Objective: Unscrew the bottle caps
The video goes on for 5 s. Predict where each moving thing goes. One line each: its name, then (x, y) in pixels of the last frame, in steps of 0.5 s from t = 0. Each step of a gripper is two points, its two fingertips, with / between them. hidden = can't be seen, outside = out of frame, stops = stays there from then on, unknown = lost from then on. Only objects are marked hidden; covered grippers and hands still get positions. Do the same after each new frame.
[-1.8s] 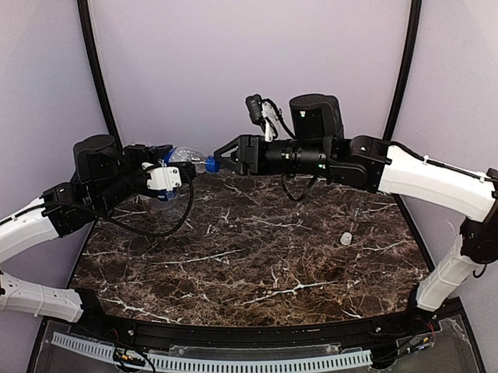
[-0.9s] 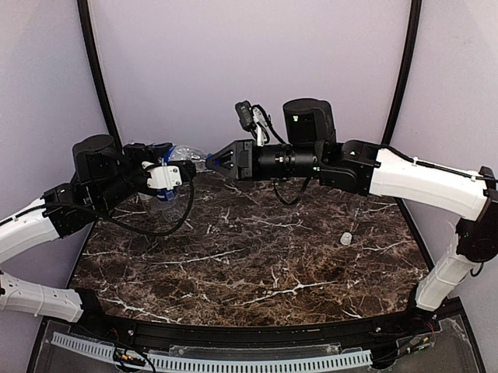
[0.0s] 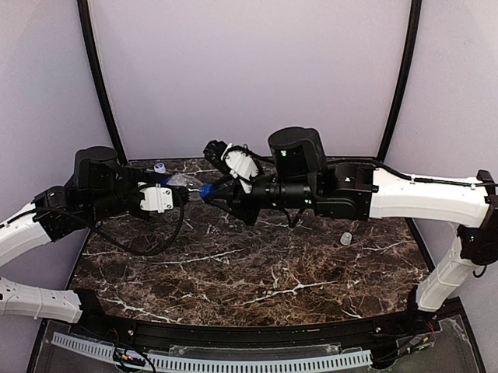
clear Pepsi bottle: (165, 184) (162, 215) (164, 212) (171, 174) (170, 167) (170, 166) (169, 168) (168, 189) (167, 204) (169, 198) (170, 166)
blue bottle cap: (206, 192) (203, 230) (206, 227) (215, 181) (214, 175) (214, 173) (213, 175) (211, 200) (211, 219) (212, 211) (216, 176)
robot's left gripper: (171, 175)/(172, 190) (176, 211)/(174, 226) (177, 212)/(175, 227) (174, 164)/(177, 179) (172, 156)/(175, 170) (173, 157)/(176, 171) (172, 158)/(175, 172) (177, 183)/(178, 196) (182, 202)/(181, 214) (178, 191)/(179, 203) (173, 159)/(175, 170)
robot's right gripper: (205, 200)/(210, 190) (208, 238)/(203, 227) (212, 239)/(201, 226) (216, 175)/(241, 139) (210, 176)/(223, 177) (211, 176)/(220, 177) (213, 176)/(217, 176) (213, 213)/(215, 202) (217, 230)/(212, 224) (221, 233)/(207, 197) (234, 130)/(261, 123)

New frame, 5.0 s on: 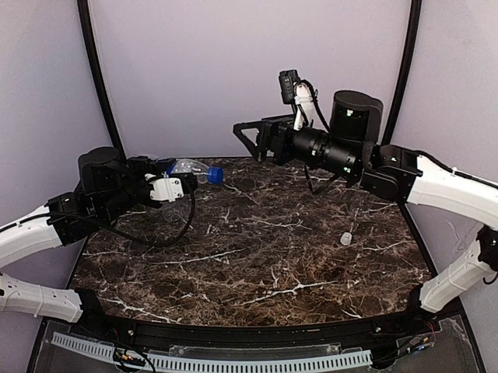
clear Pepsi bottle: (170, 166) (172, 167) (172, 168) (171, 176) (174, 205) (172, 202) (171, 185) (173, 167) (172, 167) (173, 175) (172, 192)
blue bottle cap: (216, 176) (218, 178) (217, 179) (213, 189) (215, 225) (213, 220) (214, 198) (217, 179) (217, 177) (216, 188) (216, 204)
robot's left gripper: (173, 159)/(175, 170) (175, 160)/(178, 172) (175, 160)/(178, 172) (175, 167)/(176, 178) (184, 198)/(183, 209) (183, 201)/(182, 211) (177, 174)/(178, 184) (175, 159)/(176, 169) (175, 159)/(176, 169) (176, 161)/(177, 170) (181, 195)/(181, 203)
robot's right gripper: (234, 130)/(261, 123) (215, 167)/(236, 170) (214, 178)/(221, 179) (210, 198)/(216, 187) (219, 229)/(213, 221) (223, 232)/(209, 219) (206, 203)/(221, 151) (207, 167)/(227, 165) (207, 179)/(218, 180) (210, 181)/(217, 180) (219, 227)/(218, 214)

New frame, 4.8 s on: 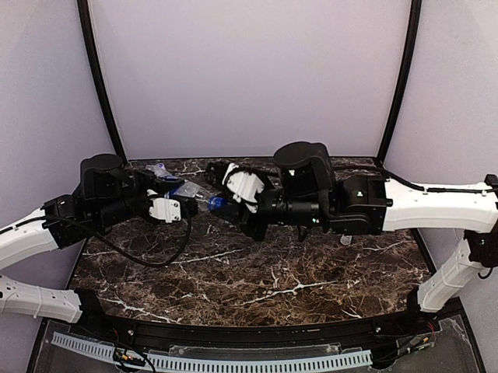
clear Pepsi bottle: (174, 186) (169, 202) (166, 217) (163, 227) (158, 232) (157, 232) (158, 234) (159, 239) (159, 239) (159, 235) (210, 207)
blue bottle cap: (216, 204) hidden hidden hidden (320, 244) stops
robot's left gripper: (180, 179)/(181, 188) (178, 205)/(178, 214) (170, 216)/(173, 223) (171, 232)/(174, 238) (164, 235)/(168, 241) (164, 234)/(168, 241) (166, 236)/(169, 244) (167, 237)/(170, 246) (167, 239)/(170, 247) (166, 237)/(171, 251) (163, 229)/(173, 255)
robot's right gripper: (212, 212)/(217, 200) (227, 218)/(225, 207) (300, 197)/(307, 193) (316, 250)/(323, 247) (317, 246)/(324, 243) (310, 242)/(329, 233) (192, 180)/(210, 154) (133, 213)/(147, 192) (145, 210)/(154, 198) (149, 208)/(153, 203) (187, 187)/(194, 181)

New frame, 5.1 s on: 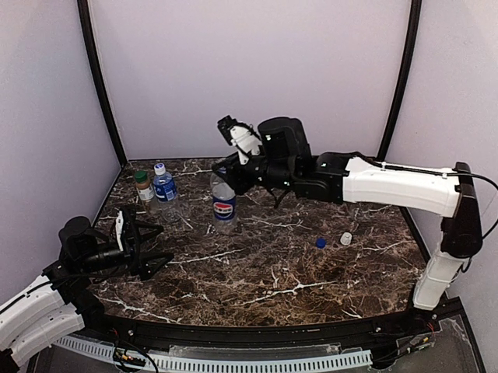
clear Pepsi bottle: (223, 200) (291, 192) (332, 188) stops
Starbucks latte bottle: (146, 194) (146, 194) (146, 194) (146, 194) (146, 194) (146, 194) (146, 194) (146, 194) (146, 192) (131, 166) (160, 96)
green bottle cap: (141, 176) (141, 176) (141, 176) (141, 176) (141, 176) (141, 176) (141, 176) hidden hidden hidden (148, 77)
robot's left gripper: (163, 228)/(173, 255) (161, 227)/(172, 253) (161, 226)/(171, 252) (160, 226)/(171, 251) (159, 225)/(170, 249) (127, 142)/(150, 165) (103, 137)/(127, 148) (130, 166)/(146, 171) (137, 173)/(147, 175) (129, 163)/(138, 167) (148, 70)/(157, 80)
robot's right gripper: (216, 168)/(223, 163) (324, 154)/(333, 153) (333, 161)/(341, 160) (330, 163)/(346, 163) (323, 157)/(353, 154) (313, 126)/(340, 121) (299, 143)/(324, 133) (302, 146)/(327, 136) (298, 151)/(323, 142) (302, 150)/(327, 141) (280, 161)/(302, 136)

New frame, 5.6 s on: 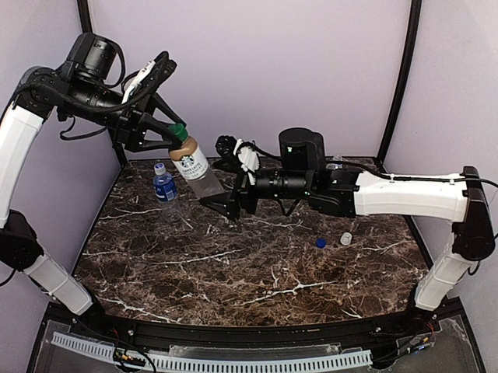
Starbucks latte bottle: (195, 168) (197, 161) (198, 136) (177, 140) (175, 146) (164, 152) (169, 154) (167, 152) (167, 152) (167, 152) (166, 158)
green bottle cap: (177, 132) (180, 126) (197, 94) (178, 99) (182, 110) (194, 146) (200, 166) (198, 165) (201, 165) (200, 163) (198, 172)
robot's left gripper: (184, 128)/(180, 143) (185, 118)/(181, 147) (174, 155)/(181, 183) (183, 139)/(188, 152) (178, 144)/(185, 158) (163, 133)/(172, 154) (167, 137)/(170, 154) (167, 136)/(169, 153) (167, 136)/(169, 153) (166, 135)/(169, 152) (166, 145)/(169, 162)
robot's right gripper: (202, 201)/(215, 166) (199, 192)/(205, 175) (185, 166)/(200, 156) (165, 171)/(179, 160) (169, 193)/(194, 165) (196, 143)/(226, 132) (189, 163)/(211, 160) (194, 160)/(207, 160) (195, 171)/(208, 171) (195, 169)/(204, 168) (195, 182)/(204, 177)

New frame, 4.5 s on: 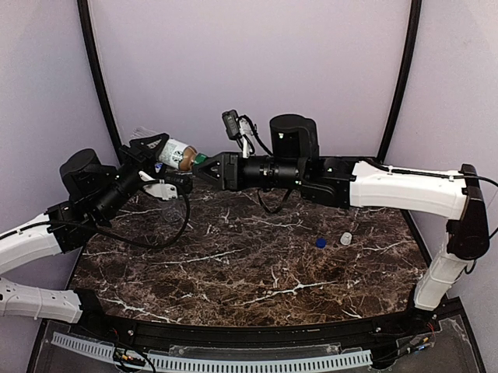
Starbucks latte bottle: (167, 152) (166, 158) (165, 170) (171, 172) (172, 158) (174, 150) (173, 151) (173, 167) (174, 190) (174, 193) (173, 174)
green bottle cap: (200, 163) (198, 172) (195, 182) (200, 178) (202, 166) (205, 160) (204, 160) (203, 177) (203, 200) (204, 203) (204, 182)
robot's left gripper: (167, 136)/(169, 152) (166, 145)/(169, 161) (168, 159)/(171, 179) (170, 159)/(175, 180) (169, 137)/(173, 155) (173, 136)/(176, 154) (171, 134)/(175, 152) (173, 150)/(176, 169) (179, 183)/(179, 204) (179, 187)/(178, 207) (172, 154)/(176, 173)
robot's right gripper: (196, 169)/(204, 168) (195, 180)/(204, 176) (201, 195)/(201, 195) (217, 170)/(238, 150) (202, 165)/(219, 169) (199, 161)/(209, 168) (201, 159)/(207, 164) (198, 185)/(208, 171) (209, 217)/(205, 204) (211, 215)/(202, 206) (202, 203)/(220, 155)

